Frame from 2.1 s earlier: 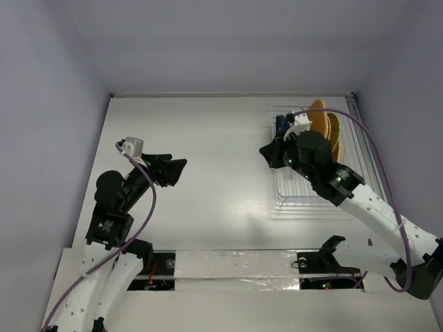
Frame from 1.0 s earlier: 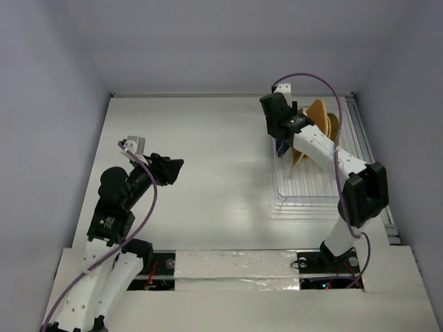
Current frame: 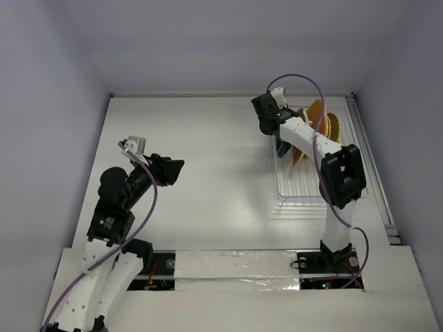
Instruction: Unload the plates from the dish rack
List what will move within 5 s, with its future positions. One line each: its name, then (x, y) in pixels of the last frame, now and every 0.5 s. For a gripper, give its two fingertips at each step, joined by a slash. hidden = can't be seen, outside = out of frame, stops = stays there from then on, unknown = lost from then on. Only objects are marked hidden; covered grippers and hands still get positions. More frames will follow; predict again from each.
dark blue dish: (282, 136) (282, 136) (282, 131) (258, 122) (184, 158) (159, 167) stops
left gripper: (185, 162)/(170, 158) (185, 162)/(170, 158) (185, 162)/(170, 158) (182, 160)/(168, 157) (177, 158)/(164, 156) (177, 158)/(164, 156) (176, 157)/(165, 156) (172, 156)/(168, 156) (180, 158)/(168, 155) stops
right gripper: (278, 129)/(289, 125) (278, 129)/(283, 127) (277, 127)/(282, 124) (262, 124)/(266, 121) (196, 150)/(196, 146) (173, 161)/(173, 154) (178, 159)/(179, 147) (211, 138)/(214, 135) (284, 137)/(293, 133) (292, 138)/(307, 136) (296, 134)/(302, 131)

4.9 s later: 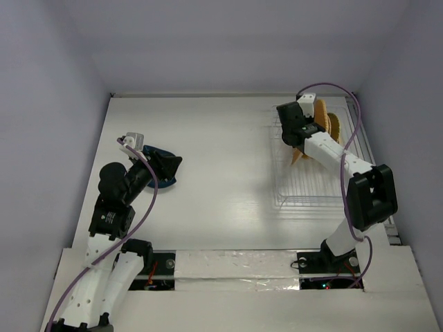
fan-shaped wicker plate: (299, 134) (301, 129) (281, 111) (219, 148) (211, 167) (213, 167) (217, 167) stops
right gripper: (296, 134)/(302, 132) (296, 129)/(302, 127) (290, 127)/(295, 122) (235, 146)/(238, 141) (227, 164)/(230, 160) (230, 166)/(234, 162) (246, 162)/(255, 163) (295, 137)/(304, 144) (305, 137)/(315, 140) (309, 137)/(319, 137) (313, 134)/(319, 133)

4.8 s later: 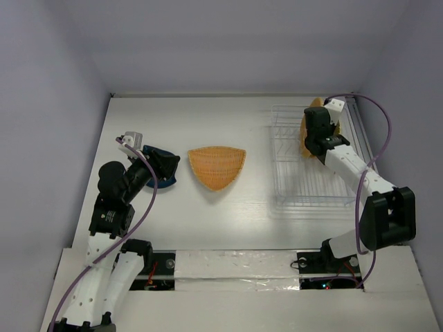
square wicker plate: (314, 127) (316, 128) (303, 117) (270, 121) (220, 146) (218, 150) (216, 152) (217, 162) stops
right gripper: (311, 134)/(318, 133) (314, 133)/(320, 132) (310, 129)/(314, 131) (284, 135)/(287, 139) (235, 156)/(239, 159) (231, 161)/(235, 164) (229, 164)/(233, 167) (227, 169)/(235, 175) (220, 171)/(234, 179) (219, 173)/(236, 181) (219, 181)/(236, 187)

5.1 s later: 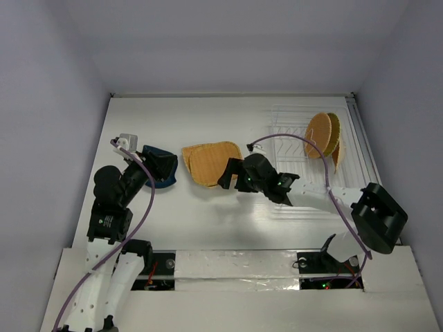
round orange wicker plate: (318, 136) (318, 136) (318, 136) (318, 136) (318, 136) (323, 134) (268, 128) (223, 145) (215, 156) (217, 159) (217, 160)
right gripper: (219, 183)/(236, 188) (246, 171)/(249, 174) (316, 140)/(323, 144) (316, 139)/(328, 141) (318, 137)/(325, 137) (321, 136)/(327, 136) (275, 135)/(279, 137) (233, 152)/(237, 154) (223, 160)/(227, 162) (222, 162)/(233, 167) (237, 158)/(252, 163)

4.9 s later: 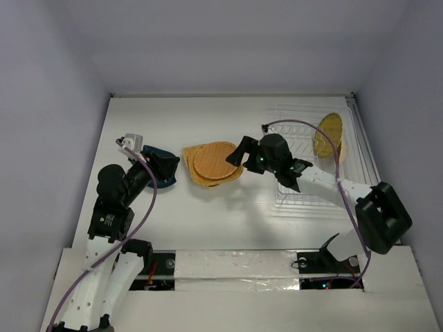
green-rimmed round bamboo plate: (329, 135) (329, 135) (329, 135) (329, 135) (335, 134) hidden hidden (219, 143) (214, 155) stops
right gripper: (226, 160)/(243, 165) (305, 142)/(308, 145) (322, 132)/(332, 138) (329, 136)/(339, 139) (336, 134)/(341, 135) (320, 133)/(326, 133) (266, 134)/(271, 136) (232, 143)/(236, 146) (225, 153)/(230, 157) (228, 155)/(238, 160) (259, 151)/(266, 154)

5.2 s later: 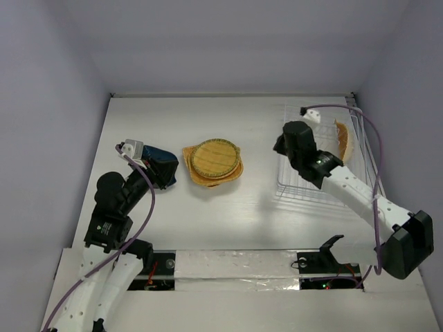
narrow pointed wicker dish: (343, 145) (343, 145) (343, 147) (344, 146) (339, 145) (339, 148) (338, 149) (339, 148) (338, 142) (330, 135) (335, 124)
white wire dish rack: (323, 151) (323, 151) (323, 152) (321, 153) (320, 154) (316, 155) (316, 155) (316, 154) (315, 150) (304, 152) (304, 152)
right gripper: (273, 149)/(278, 151) (321, 146)/(334, 147) (329, 145)/(342, 145) (326, 144)/(339, 143) (323, 142)/(336, 133) (325, 141)/(342, 136) (329, 135)/(345, 132) (332, 131)/(346, 129) (333, 131)/(340, 129) (322, 126)/(328, 124) (331, 116)/(336, 114)

